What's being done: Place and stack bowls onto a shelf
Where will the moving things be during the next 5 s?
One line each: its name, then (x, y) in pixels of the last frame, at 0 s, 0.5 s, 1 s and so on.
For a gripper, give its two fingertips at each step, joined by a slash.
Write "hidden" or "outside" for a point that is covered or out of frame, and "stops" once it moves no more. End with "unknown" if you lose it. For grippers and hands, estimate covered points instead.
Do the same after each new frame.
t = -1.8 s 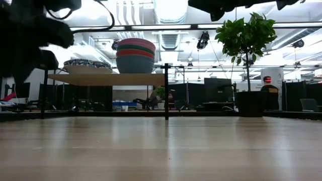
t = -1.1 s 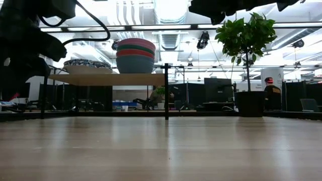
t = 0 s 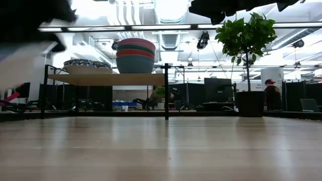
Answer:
blue and white patterned bowl: (8, 61) (87, 13) (88, 21) (90, 32) (93, 44) (93, 53) (91, 58) (89, 63) stops
robot's left gripper: (4, 69)/(4, 69) (71, 9)/(71, 9) (72, 11)/(72, 11) (80, 29)/(80, 29) (82, 40)/(82, 40) (81, 41)/(83, 41) (85, 35)/(89, 34) (89, 24)/(89, 20) (65, 13)/(58, 7) (52, 8)/(52, 8) (64, 21)/(64, 21)
robot's right gripper: (191, 4)/(189, 9) outside/(189, 3) outside outside outside outside outside outside/(190, 0) (198, 13)/(197, 16) (213, 16)/(211, 19) (230, 22)/(228, 25)

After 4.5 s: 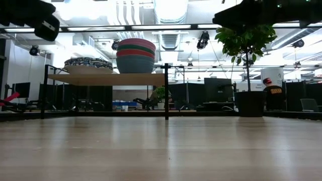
robot's left gripper: (52, 8)/(52, 8) (64, 21)/(64, 21) (69, 30)/(69, 30) (70, 29)/(70, 29) (72, 39)/(72, 39) stops
robot's right gripper: (213, 16)/(211, 19) (230, 22)/(228, 25) (242, 31)/(241, 33) (247, 31)/(246, 32) (242, 47)/(242, 47) (243, 49)/(243, 49) stops

